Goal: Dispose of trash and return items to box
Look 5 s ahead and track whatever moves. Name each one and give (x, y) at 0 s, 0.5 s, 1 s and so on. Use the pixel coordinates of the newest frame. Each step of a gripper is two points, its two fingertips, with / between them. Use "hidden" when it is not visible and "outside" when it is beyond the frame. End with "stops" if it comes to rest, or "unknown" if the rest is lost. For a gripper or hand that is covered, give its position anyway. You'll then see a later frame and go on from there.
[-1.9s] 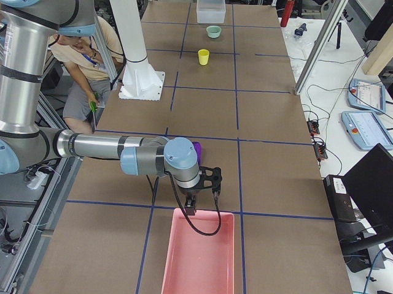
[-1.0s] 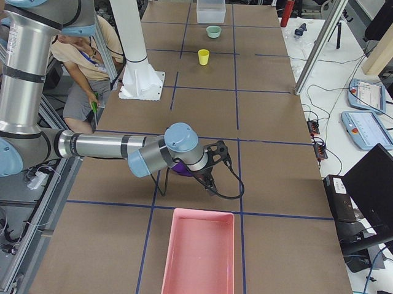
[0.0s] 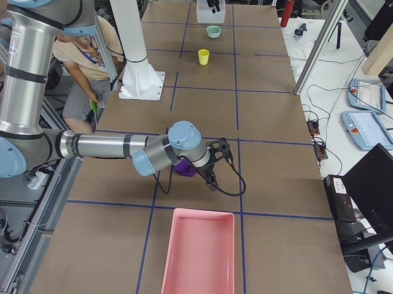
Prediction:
yellow cup: (203, 57) (203, 57) (203, 57) (203, 57) (203, 57) (210, 47) (215, 34) (214, 17) (213, 1) (211, 2) (210, 5)
robot's left gripper: (219, 13)/(215, 14) (210, 31)/(209, 32) (210, 42)/(211, 44) (206, 50)/(207, 53) (202, 54)/(202, 57) (206, 52)/(206, 52) (218, 29)/(218, 30) (218, 6)/(218, 6) outside outside (210, 6)/(210, 6)

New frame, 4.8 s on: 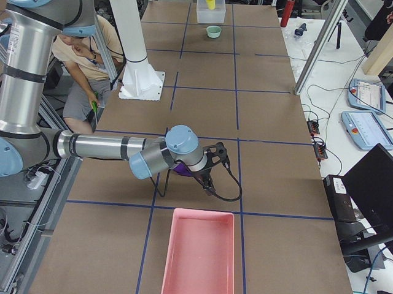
yellow cup: (211, 3) (209, 7) (207, 11) stops
purple cloth: (187, 160) (187, 160) (187, 160) (187, 160) (187, 160) (187, 160) (187, 160) (187, 160) (187, 160) (192, 166) (200, 175)
robot's left gripper: (212, 2)/(212, 2) (208, 10)/(208, 10) (207, 11)/(206, 11) (209, 9)/(205, 11) (216, 4)/(210, 8) outside/(215, 3) outside/(218, 2) stops
robot's right gripper: (207, 170)/(213, 190) (207, 171)/(213, 191) (207, 171)/(213, 191) (208, 170)/(215, 190) (210, 160)/(216, 180) (207, 145)/(209, 163) (200, 148)/(202, 163) (197, 142)/(199, 155) (192, 147)/(195, 159) (192, 157)/(194, 162) (204, 170)/(204, 171)

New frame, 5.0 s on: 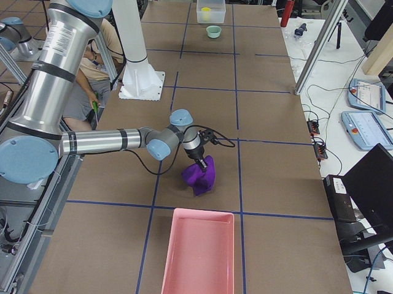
purple cloth: (200, 176) (203, 214) (205, 249) (204, 251) stops
light green bowl: (214, 31) (214, 31) (214, 31) (214, 31) (214, 31) (213, 32) (213, 32) (211, 29) (209, 22) (210, 14) (213, 6)
robot's left gripper: outside/(218, 2) outside/(219, 1) outside/(219, 1) outside/(220, 4) (221, 14)/(217, 19) (216, 24)/(214, 29) (214, 29)/(213, 32) (212, 31)/(212, 31) (209, 22)/(209, 22) (215, 5)/(215, 5) outside
robot's right gripper: (205, 172)/(205, 172) (214, 200)/(215, 200) (210, 220)/(216, 226) (217, 174)/(222, 195) (217, 161)/(221, 181) (216, 162)/(220, 181) stops

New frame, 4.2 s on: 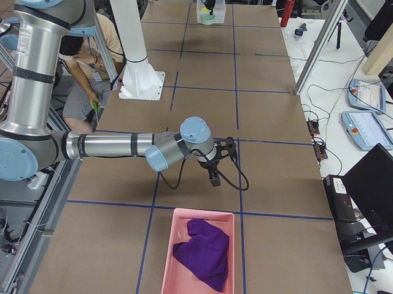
light green bowl: (208, 19) (211, 11) (215, 2) (216, 6) (216, 12) (216, 17) stops
robot's left gripper: (211, 16)/(211, 16) outside outside (220, 0)/(219, 1) (218, 4)/(218, 4) outside/(218, 4) outside outside stops
robot's right gripper: (214, 163)/(218, 183) (214, 164)/(219, 183) (214, 164)/(219, 183) (215, 164)/(219, 184) (215, 164)/(219, 184) (216, 164)/(219, 184) (214, 165)/(218, 185) (204, 170)/(206, 189) (200, 171)/(201, 191) stops

